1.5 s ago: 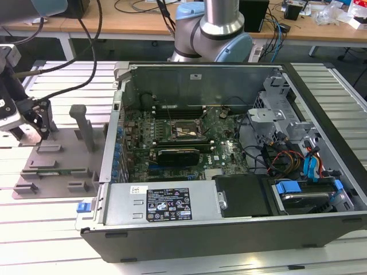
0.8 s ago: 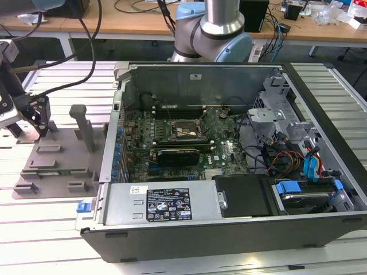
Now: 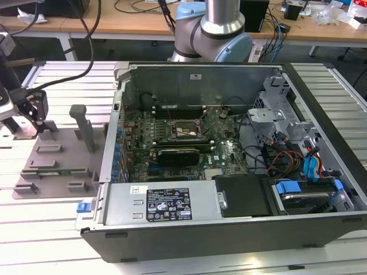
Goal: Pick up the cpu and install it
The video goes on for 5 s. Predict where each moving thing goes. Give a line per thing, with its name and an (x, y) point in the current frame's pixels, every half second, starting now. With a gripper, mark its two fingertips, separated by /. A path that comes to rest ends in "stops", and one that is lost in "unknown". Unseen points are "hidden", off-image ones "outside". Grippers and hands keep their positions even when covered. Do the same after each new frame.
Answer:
silver square CPU: (25, 130) (24, 128) (22, 125) (20, 123) (18, 119) (16, 117) (14, 114) (11, 111) (10, 108) (7, 104) (6, 103)
gripper: (44, 132)/(23, 133) (43, 130)/(21, 131) (41, 127)/(19, 128) (39, 125)/(17, 126) (37, 122)/(15, 123) (36, 119)/(12, 120) (34, 116)/(11, 117) (32, 113)/(8, 114) (30, 110)/(6, 111) (28, 108)/(4, 109) (27, 106)/(3, 107)

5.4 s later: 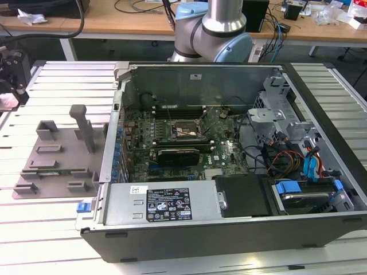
silver square CPU: (6, 102) (4, 99) (2, 96) (1, 94) (0, 92) (0, 91) (3, 90) (6, 90) (10, 90) (14, 90) (21, 90)
gripper: (27, 106)/(3, 107) (25, 102)/outside (23, 100)/outside (22, 98)/outside (21, 95)/outside (21, 95)/outside (24, 95)/outside (29, 95)/(3, 96) (32, 95)/(7, 95) (37, 95)/(11, 95) (43, 94)/(18, 95)

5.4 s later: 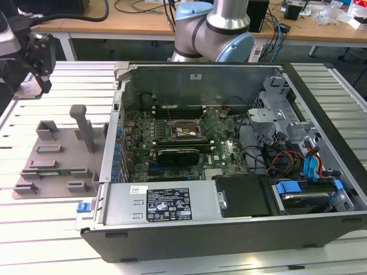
silver square CPU: (28, 90) (35, 90) (42, 90) (53, 90) (64, 90) (70, 90) (81, 90) (91, 90) (101, 89) (112, 89) (125, 89)
gripper: (50, 94)/(25, 95) (56, 94)/(31, 95) (64, 94)/(39, 95) (71, 94)/(46, 95) (83, 94)/(58, 95) (90, 94)/(66, 95) (101, 93)/(76, 94) (110, 93)/(86, 94) (119, 93)/(95, 94) (130, 93)/(106, 94) (140, 93)/(117, 94)

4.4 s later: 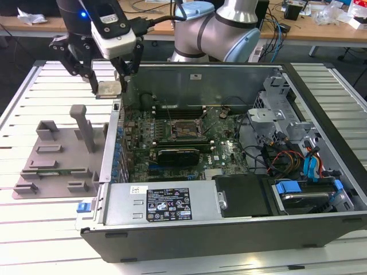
silver square CPU: (109, 89) (122, 89) (133, 89) (140, 89) (148, 89) (156, 89) (165, 89) (173, 89) (179, 90) (182, 90) (185, 90)
gripper: (127, 93)/(103, 94) (138, 93)/(114, 94) (148, 93)/(125, 94) (155, 93)/(132, 93) (163, 92)/(140, 93) (171, 92)/(148, 93) (180, 92)/(157, 93) (187, 92)/(164, 93) (194, 92)/(171, 93) (197, 92)/(174, 93) (197, 92)/(174, 93)

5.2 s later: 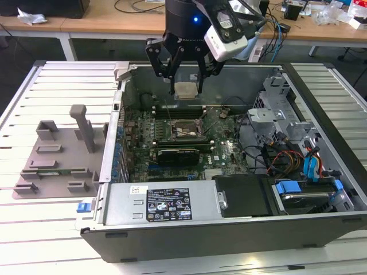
silver square CPU: (186, 91) (186, 92) (185, 94) (185, 97) (184, 101) (183, 103) (183, 105) stops
gripper: (197, 93)/(174, 94) (197, 95)/(174, 96) (196, 97)/(174, 98) (196, 99)/(174, 99) (194, 102)/(174, 103) (194, 105)/(173, 106) (193, 107)/(173, 108) stops

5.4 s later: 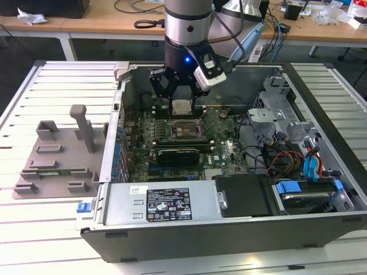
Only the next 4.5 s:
gripper: (191, 108)/(172, 109) (191, 108)/(172, 109) (191, 108)/(172, 109) (191, 109)/(173, 109) (192, 110)/(174, 108) (192, 112)/(175, 107) (192, 112)/(175, 107) (192, 113)/(176, 106) stops

